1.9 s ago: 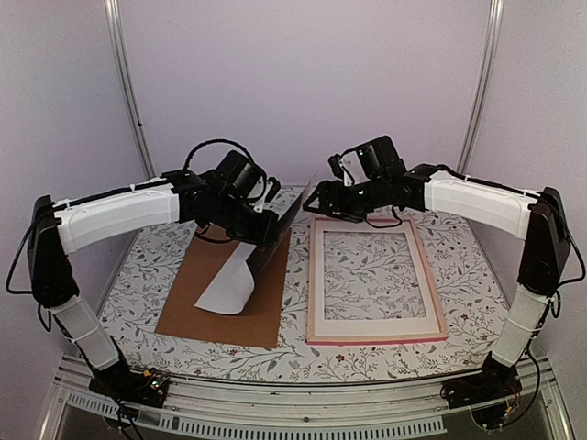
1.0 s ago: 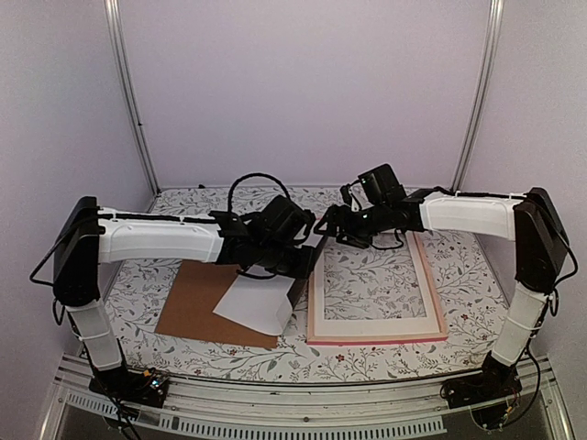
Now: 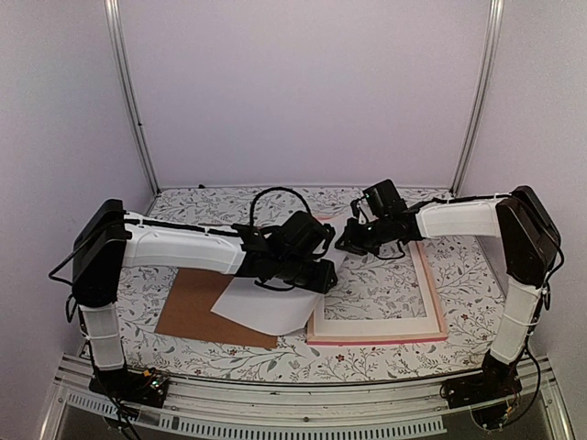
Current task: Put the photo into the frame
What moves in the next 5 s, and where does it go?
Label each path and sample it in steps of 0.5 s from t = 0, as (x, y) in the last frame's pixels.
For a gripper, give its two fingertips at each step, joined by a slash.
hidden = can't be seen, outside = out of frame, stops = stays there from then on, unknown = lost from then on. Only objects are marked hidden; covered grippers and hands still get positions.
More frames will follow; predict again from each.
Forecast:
white-backed photo sheet: (289, 280) (317, 265) (355, 272) (371, 274) (374, 271) (373, 271) (373, 270) (373, 273) (373, 275) stops
robot's left gripper: (325, 279)/(336, 282) (313, 270)/(337, 278) (311, 257)/(339, 276) (299, 247)/(329, 268) (294, 248)/(324, 269) (293, 248)/(323, 269) (292, 249)/(322, 270) (291, 251)/(322, 272) (291, 251)/(321, 272) (288, 249)/(320, 271) (252, 239)/(286, 254)
robot's right gripper: (337, 245)/(340, 247) (367, 243)/(368, 243) (399, 235)/(400, 235) (402, 237)/(403, 237) (402, 237)/(402, 237) (400, 236)/(401, 236) (399, 235)/(402, 235) (399, 241)/(401, 241) (397, 243)/(405, 245) (401, 242)/(417, 245) (407, 226)/(430, 229)

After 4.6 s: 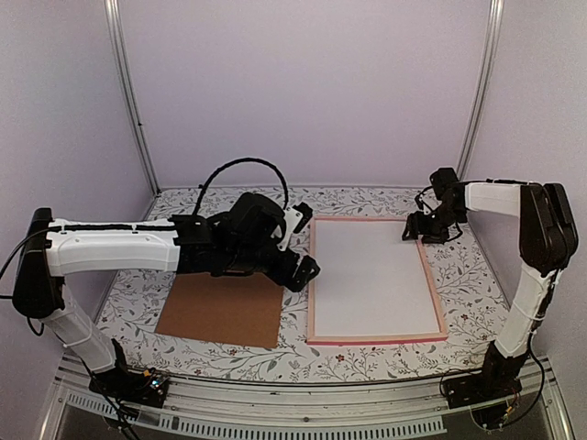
brown backing board: (228, 284) (228, 284) (228, 284) (230, 284) (233, 285) (239, 287) (238, 276) (233, 263) (230, 259) stops
robot's left gripper: (284, 249)/(317, 270) (225, 236)/(259, 244) (171, 253)/(201, 247) (169, 274)/(197, 265) (181, 271)/(200, 264) (183, 280)/(196, 272) (182, 260)/(193, 252) (183, 229)/(192, 221) (187, 213)/(198, 206) (192, 220)/(206, 212) (199, 217)/(214, 210)
robot's right gripper: (404, 238)/(423, 241) (387, 226)/(410, 226) (278, 262)/(300, 258) (268, 289)/(291, 287) (266, 287)/(289, 287) (272, 280)/(295, 281) (273, 279)/(297, 280) (267, 278)/(288, 280) (256, 287)/(273, 290) (252, 291)/(268, 294) (256, 279)/(273, 284)

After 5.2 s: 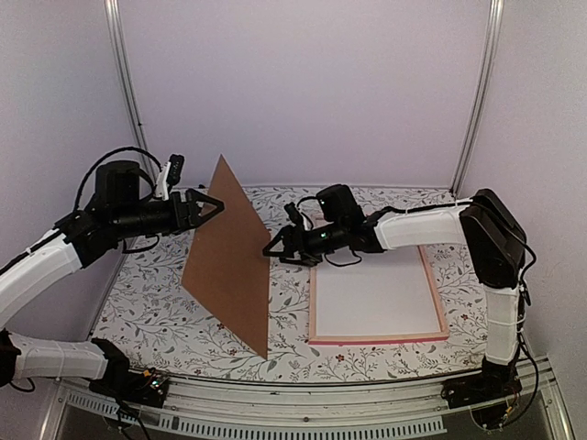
brown backing board: (231, 258) (268, 252) (279, 251) (289, 257) (294, 266) (288, 285) (306, 281) (326, 275) (354, 261) (381, 256) (387, 257)
robot's left gripper: (209, 213)/(224, 206) (265, 221)/(284, 222) (283, 222)/(304, 226) (279, 223)/(301, 227) (274, 214)/(296, 219) (241, 203)/(267, 210) (229, 219)/(258, 226) (236, 230)/(265, 237) (239, 232)/(268, 239) (242, 234)/(271, 242) (244, 235)/(273, 243)
robot's right gripper: (265, 253)/(282, 260) (289, 201)/(304, 212) (300, 190)/(314, 203) (299, 186)/(312, 201) (304, 198)/(318, 210) (318, 241)/(319, 241) (335, 248)/(335, 249) (369, 233)/(370, 234) (402, 218)/(403, 219) (437, 223)/(437, 224) (436, 223)/(436, 224)

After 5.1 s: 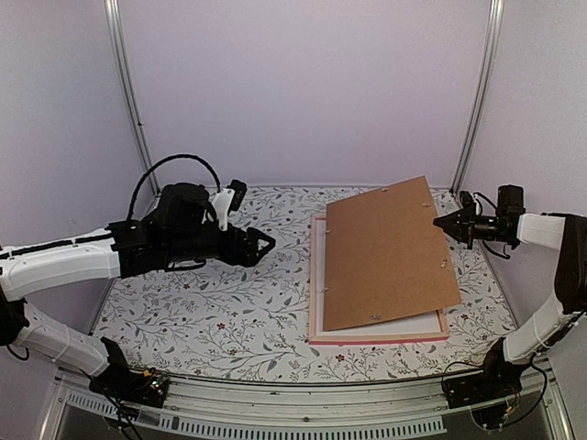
brown backing board: (387, 257) (384, 257) (383, 258) (380, 260) (377, 262) (376, 264) stops
robot's right gripper: (435, 222)/(435, 223) (432, 224)/(433, 225) (430, 225)/(430, 226) (424, 228)/(424, 228) (422, 228)/(422, 229) (421, 229)/(421, 230) stops

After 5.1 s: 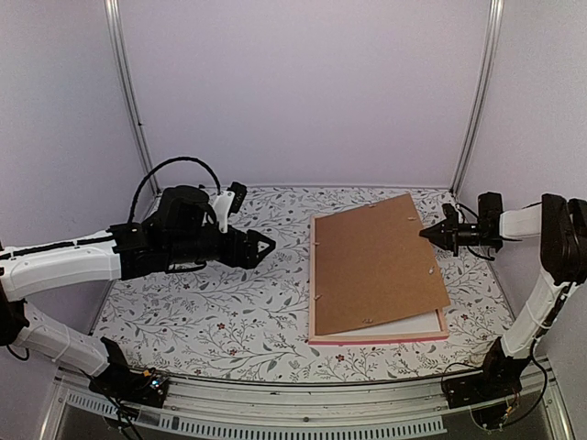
brown backing board: (375, 268) (375, 271) (374, 275) (370, 277) (366, 276) (365, 278) (365, 278) (323, 284) (315, 285) stops
pink wooden picture frame: (373, 280) (373, 280) (373, 280) (370, 280) (366, 280) (365, 280) (365, 280) (323, 286) (315, 287) stops
robot's left gripper: (245, 237)/(274, 244) (245, 236)/(273, 244) (247, 241)/(276, 250) (249, 245)/(278, 253) (251, 248)/(279, 257) (252, 251)/(281, 260) (260, 263)/(288, 271) (257, 276)/(286, 282) (248, 249)/(277, 257) (270, 237)/(295, 250) (271, 239)/(294, 252)
robot's right gripper: (421, 234)/(421, 235) (419, 237)/(423, 246) (413, 244)/(423, 256) (407, 250)/(423, 260) (398, 251)/(417, 257) (403, 253)/(425, 258) (403, 264)/(422, 268) (370, 276)/(388, 278) (364, 273)/(385, 273) stops

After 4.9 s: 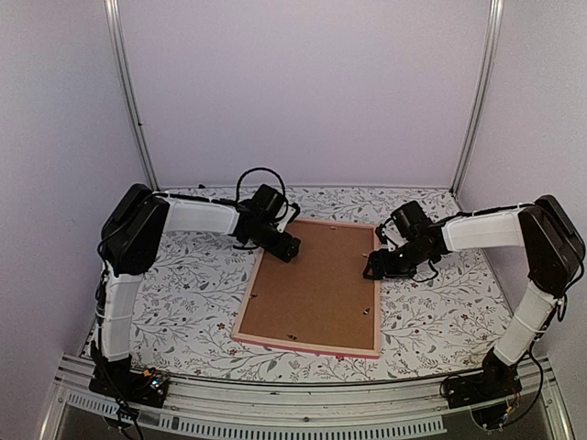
brown backing board: (315, 285) (315, 285) (311, 289) (309, 294) stops
pink wooden picture frame: (315, 287) (315, 287) (311, 290) (309, 295) stops
robot's left gripper: (271, 239)/(295, 253) (269, 241)/(293, 253) (264, 247)/(288, 256) (257, 256)/(281, 263) (251, 251)/(277, 258) (251, 257)/(277, 265) (253, 260)/(278, 267) (255, 269)/(279, 276) (244, 278)/(270, 287) (248, 305)/(275, 315) (250, 315)/(277, 327)

